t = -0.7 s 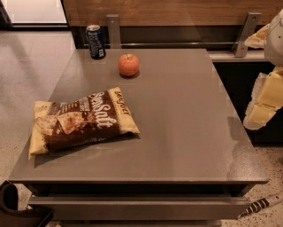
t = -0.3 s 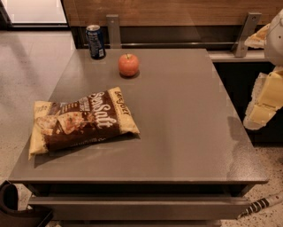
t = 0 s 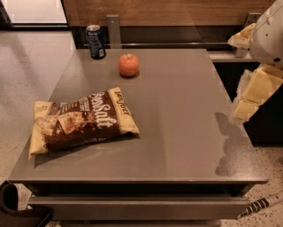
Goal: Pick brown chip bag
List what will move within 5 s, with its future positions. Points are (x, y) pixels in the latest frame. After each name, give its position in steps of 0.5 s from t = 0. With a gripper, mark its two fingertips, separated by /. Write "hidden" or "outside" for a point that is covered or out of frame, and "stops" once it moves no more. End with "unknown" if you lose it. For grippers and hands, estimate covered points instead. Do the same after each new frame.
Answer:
robot gripper with yellow fingers: (235, 122)/(229, 42) (189, 121)/(180, 47) (147, 126)/(135, 57) (120, 132)/(106, 66) (115, 132)/(101, 69) (107, 135)/(93, 74) (95, 146)/(86, 88) (87, 154)/(83, 101) (85, 149)/(83, 109) (83, 144)/(83, 115) (83, 138)/(83, 112)

